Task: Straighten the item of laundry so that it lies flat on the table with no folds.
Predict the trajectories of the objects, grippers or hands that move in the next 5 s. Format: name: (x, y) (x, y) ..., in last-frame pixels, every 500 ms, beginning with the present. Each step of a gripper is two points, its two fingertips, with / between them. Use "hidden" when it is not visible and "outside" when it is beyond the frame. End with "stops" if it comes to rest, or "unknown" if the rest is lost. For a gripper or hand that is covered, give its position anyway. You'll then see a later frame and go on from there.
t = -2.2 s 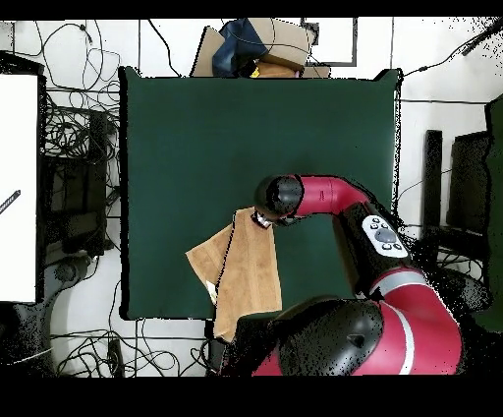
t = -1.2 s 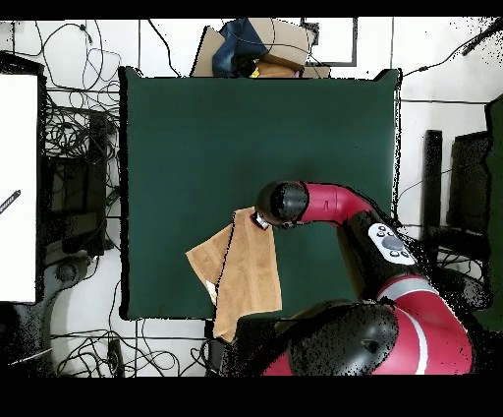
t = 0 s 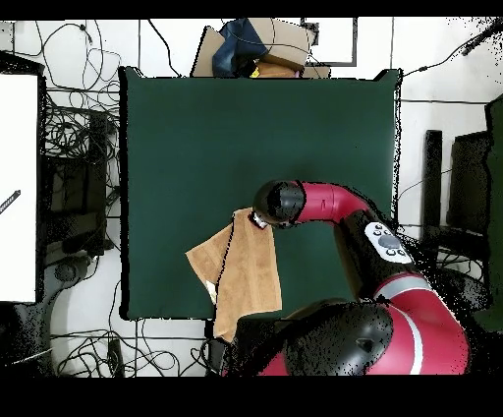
gripper: (257, 219)/(265, 209) (256, 212)/(256, 212) (255, 213)/(255, 213) (256, 212)/(256, 212) (256, 205)/(256, 205) (264, 198)/(264, 198) (270, 195)/(270, 195) (255, 198)/(255, 198) (253, 201)/(253, 201) (250, 210)/(250, 210) (250, 214)/(250, 214)

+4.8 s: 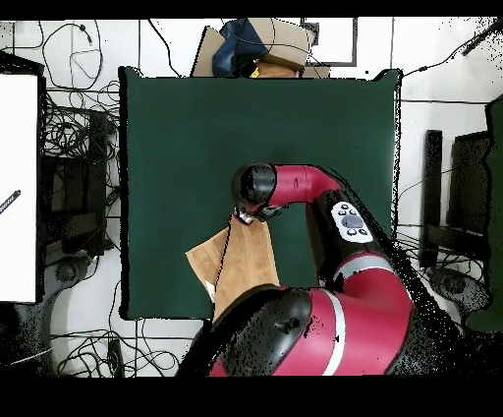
gripper: (249, 214)/(249, 214) (253, 205)/(253, 205) (256, 193)/(256, 193) (259, 197)/(259, 197) (264, 205)/(264, 205) (259, 217)/(259, 217) (253, 220)/(253, 220) (252, 213)/(252, 213) (247, 214)/(247, 214) stops

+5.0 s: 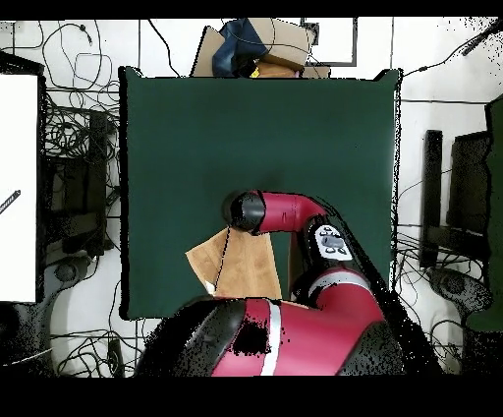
tan towel: (238, 269) (238, 269) (239, 268) (239, 267) (239, 266) (240, 265) (240, 262) (241, 260) (244, 257) (246, 256) (248, 254)
gripper: (247, 214)/(247, 214) (248, 214)/(248, 214) (251, 212)/(251, 212) (255, 211)/(255, 211) (255, 210)/(255, 210) (256, 210)/(256, 210) (256, 210)/(256, 210) (258, 209)/(258, 209) (269, 204)/(269, 204) (272, 202)/(272, 202) (276, 200)/(276, 200)

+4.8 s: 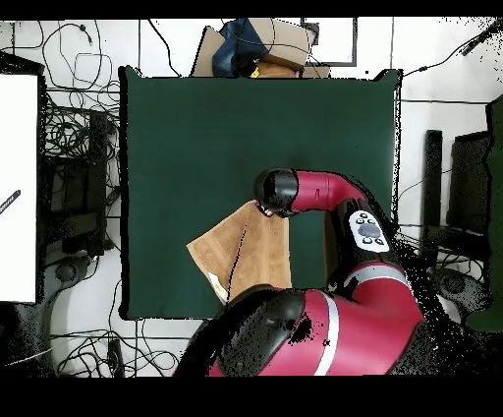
tan towel: (247, 255) (251, 252) (255, 247) (259, 241) (263, 236) (266, 233) (269, 230) (272, 224) (277, 218) (280, 215) (282, 213)
gripper: (273, 202)/(273, 202) (280, 199)/(280, 199) (287, 194)/(287, 194) (294, 188)/(294, 188) (299, 183)/(299, 183) (302, 180)/(302, 180) (306, 177)/(306, 177) (310, 172)/(310, 172) (316, 164)/(316, 164) (319, 160)/(319, 160) (320, 159)/(320, 159)

